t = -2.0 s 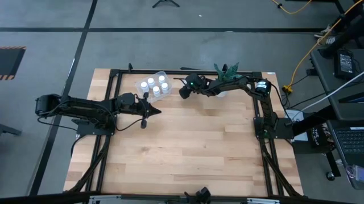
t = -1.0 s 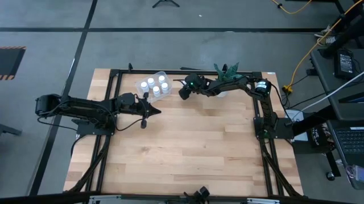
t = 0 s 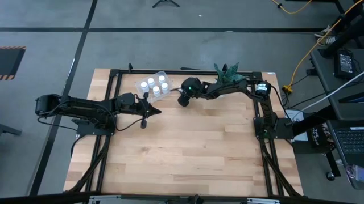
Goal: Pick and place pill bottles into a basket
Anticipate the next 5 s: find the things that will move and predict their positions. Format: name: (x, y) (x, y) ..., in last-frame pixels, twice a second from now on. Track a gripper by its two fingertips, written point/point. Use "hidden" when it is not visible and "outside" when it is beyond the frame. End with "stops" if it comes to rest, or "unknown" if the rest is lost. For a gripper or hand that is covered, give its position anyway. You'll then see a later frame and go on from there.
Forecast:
white pill bottle: hidden (179, 104) (177, 107) (177, 111) (178, 114) stops
robot's left gripper: (161, 112)/(161, 112) (161, 112)/(161, 112) (161, 111)/(161, 113) (163, 112)/(162, 120) (163, 112)/(162, 120) (167, 112)/(168, 121) (173, 111)/(174, 120) (174, 107)/(175, 116) (177, 109)/(178, 119) stops
robot's right gripper: (182, 94)/(185, 90) (181, 106)/(182, 101) (176, 113)/(177, 107) (176, 115)/(176, 109) (177, 119)/(177, 113) stops

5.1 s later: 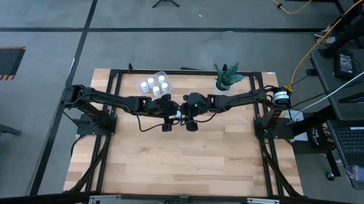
white pill bottle: (178, 114) (178, 115) (178, 115) (169, 111) (161, 107) (155, 100) (148, 92) stops
robot's left gripper: (179, 110)/(179, 118) (179, 111)/(179, 117) (179, 113)/(179, 118) (174, 111)/(173, 117) (163, 103)/(163, 109) (155, 95)/(157, 101) (149, 88)/(152, 93) (148, 86)/(151, 91) (147, 87)/(150, 91) (146, 89)/(150, 93) (147, 90)/(151, 94)
robot's right gripper: (177, 121)/(177, 114) (178, 121)/(177, 114) (178, 121)/(177, 114) (179, 121)/(178, 113) (181, 113)/(181, 113) (193, 112)/(193, 112) (198, 111)/(198, 111) stops

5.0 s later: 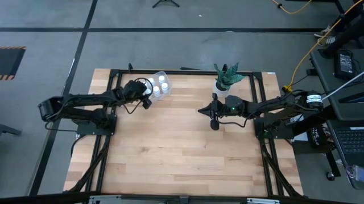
robot's left gripper: (147, 90)/(151, 94) (147, 90)/(151, 94) (148, 90)/(152, 95) (148, 86)/(152, 91) (149, 91)/(149, 92) (144, 98)/(144, 98) (142, 100)/(142, 100) (144, 104)/(144, 104) stops
robot's right gripper: (198, 112)/(198, 111) (198, 112)/(198, 111) (198, 112)/(198, 111) (198, 112)/(198, 111) (198, 112)/(198, 111) (198, 111)/(198, 111) (198, 111)/(198, 111) (215, 109)/(215, 109) (223, 111)/(223, 111) stops

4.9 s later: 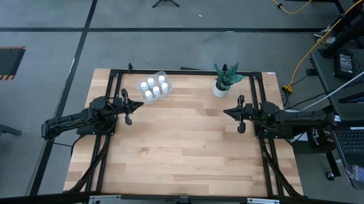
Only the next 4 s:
robot's right gripper: (223, 112)/(223, 112) (223, 112)/(223, 111) (223, 112)/(223, 111) (227, 121)/(227, 120) stops

